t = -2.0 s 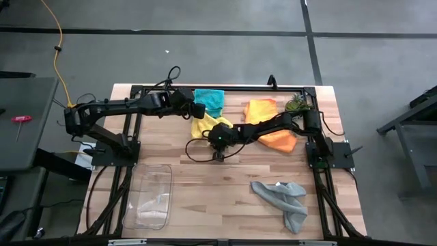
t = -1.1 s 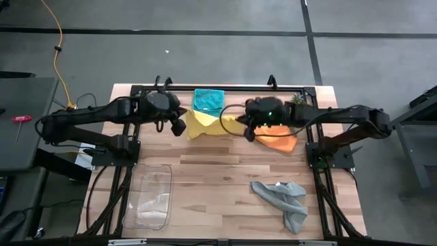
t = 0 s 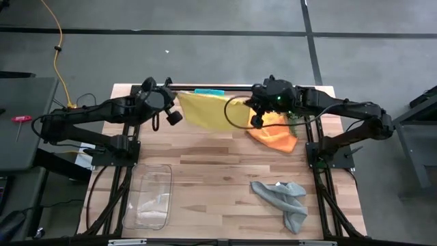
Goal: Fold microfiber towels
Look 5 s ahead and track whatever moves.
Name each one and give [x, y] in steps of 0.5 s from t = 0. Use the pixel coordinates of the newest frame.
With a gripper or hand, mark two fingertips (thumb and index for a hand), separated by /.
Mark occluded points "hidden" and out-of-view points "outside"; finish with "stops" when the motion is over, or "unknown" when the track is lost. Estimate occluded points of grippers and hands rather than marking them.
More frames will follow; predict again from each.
yellow microfiber towel: [214, 111] [215, 128] [216, 145] [217, 159] [219, 160] [220, 159] [222, 157] [223, 153] [224, 151] [226, 149] [228, 148]
clear plastic container: [148, 197] [148, 198] [147, 199] [146, 201] [141, 205] stops
robot's left gripper: [177, 93]/[177, 93] [171, 96]/[171, 96] [177, 144]/[177, 144] [182, 171]/[182, 171] [184, 169]/[184, 169] [187, 161]/[187, 161] [191, 149]/[191, 149] [191, 141]/[191, 141] [191, 140]/[191, 140] [185, 135]/[189, 137] [187, 128]/[193, 132]
robot's right gripper: [244, 103]/[244, 103] [247, 104]/[247, 104] [240, 152]/[240, 152] [246, 175]/[246, 175] [250, 182]/[250, 182] [250, 175]/[250, 175] [251, 160]/[251, 160] [252, 144]/[252, 144] [252, 141]/[252, 141] [251, 138]/[257, 134] [256, 137]/[264, 132]

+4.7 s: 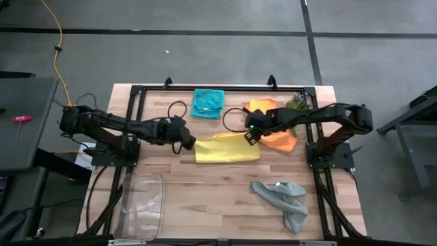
yellow microfiber towel: [227, 148] [228, 148] [230, 148] [230, 148] [230, 148] [231, 148] [229, 150] [224, 151] [220, 152] [216, 152] [214, 151]
robot's left gripper: [182, 130]/[187, 134] [194, 129]/[199, 134] [208, 129]/[212, 135] [210, 136]/[214, 141] [210, 139]/[214, 145] [210, 141]/[213, 146] [209, 142]/[211, 148] [207, 149]/[210, 155] [209, 151]/[212, 157] [201, 143]/[203, 149] [200, 142]/[203, 148]
robot's right gripper: [253, 134]/[261, 128] [258, 138]/[266, 134] [265, 136]/[272, 132] [257, 146]/[265, 144] [253, 151]/[262, 149] [252, 145]/[256, 145] [253, 152]/[253, 152] [235, 151]/[235, 151] [222, 152]/[222, 152] [215, 149]/[215, 149] [209, 146]/[212, 147]

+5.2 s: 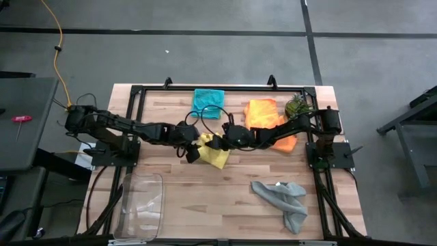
robot's left gripper: [198, 140]/[201, 146] [192, 125]/[196, 131] [201, 127]/[204, 133] [217, 141]/[218, 147] [221, 154]/[221, 154] [200, 146]/[200, 146] [206, 124]/[206, 124] [199, 117]/[199, 117] [190, 101]/[190, 101] stops
robot's right gripper: [206, 144]/[210, 145] [208, 148]/[215, 148] [219, 147]/[225, 141] [255, 144]/[258, 143] [258, 142]/[258, 142] [258, 142]/[258, 142] [256, 142]/[256, 142] [248, 140]/[250, 139] [234, 146]/[244, 144] [224, 154]/[233, 156] [223, 152]/[228, 150]

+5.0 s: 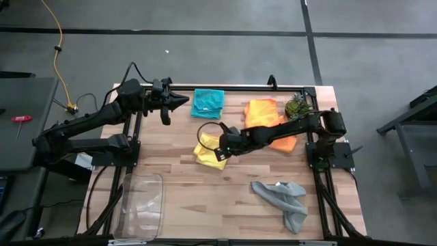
yellow microfiber towel: [213, 151] [213, 151] [214, 151] [217, 148] [218, 146] stops
robot's left gripper: [189, 99]/[189, 99] [189, 95]/[189, 95] [188, 93]/[188, 93] [188, 92]/[188, 92] [187, 91]/[187, 91] [187, 92]/[187, 92] [187, 91]/[187, 91] [186, 89]/[186, 89] [189, 92]/[189, 92] [200, 118]/[200, 118] [196, 114]/[196, 114]
robot's right gripper: [223, 152]/[228, 150] [220, 152]/[220, 152] [223, 156]/[223, 156] [228, 143]/[228, 143] [232, 137]/[232, 137] [224, 150]/[224, 150] [218, 150]/[218, 150] [219, 146]/[219, 146] [231, 140]/[231, 140] [239, 139]/[239, 139] [225, 131]/[227, 128]

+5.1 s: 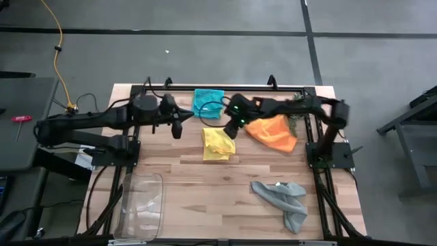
yellow microfiber towel: [218, 143] [218, 143] [219, 143] [213, 146] [208, 106] [208, 103] [208, 101] stops
human hand: outside outside outside outside [230, 244]/[234, 241] [229, 237]/[234, 231] [229, 233]/[234, 225] outside outside outside outside
robot's left gripper: [194, 114]/[194, 114] [191, 123]/[191, 123] [190, 123]/[190, 123] [169, 108]/[169, 108] [166, 106]/[166, 106] [166, 107]/[166, 107] [166, 107]/[166, 107] [168, 107]/[168, 107] [181, 119]/[181, 119] [184, 122]/[184, 122] [187, 122]/[187, 122]
robot's right gripper: [224, 131]/[227, 126] [220, 137]/[222, 129] [225, 138]/[225, 133] [217, 134]/[217, 134] [212, 99]/[212, 99] [215, 94]/[216, 94] [214, 91]/[216, 85] [223, 93]/[227, 86] [237, 127]/[241, 121] [238, 129]/[242, 123] [238, 133]/[240, 125]

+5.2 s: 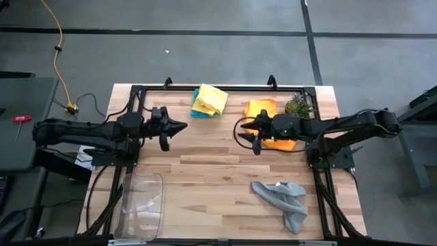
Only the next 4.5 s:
gray microfiber towel: [284, 202] [284, 202] [284, 202] [284, 202] [280, 196] [258, 168] [236, 140] [227, 139] stops
robot's left gripper: [188, 125]/[188, 125] [190, 129]/[190, 129] [192, 128]/[192, 128] [191, 127]/[191, 127] [191, 126]/[191, 126] [192, 120]/[192, 121] [207, 127]/[209, 132] [211, 142]/[213, 148] [210, 159]/[211, 165] [210, 160]/[211, 166]
robot's right gripper: [238, 134]/[240, 127] [280, 179]/[282, 171] [303, 201]/[305, 192] [303, 196]/[305, 189] [304, 187]/[305, 186] [273, 169]/[273, 169] [242, 120]/[242, 120] [242, 152]/[242, 152] stops

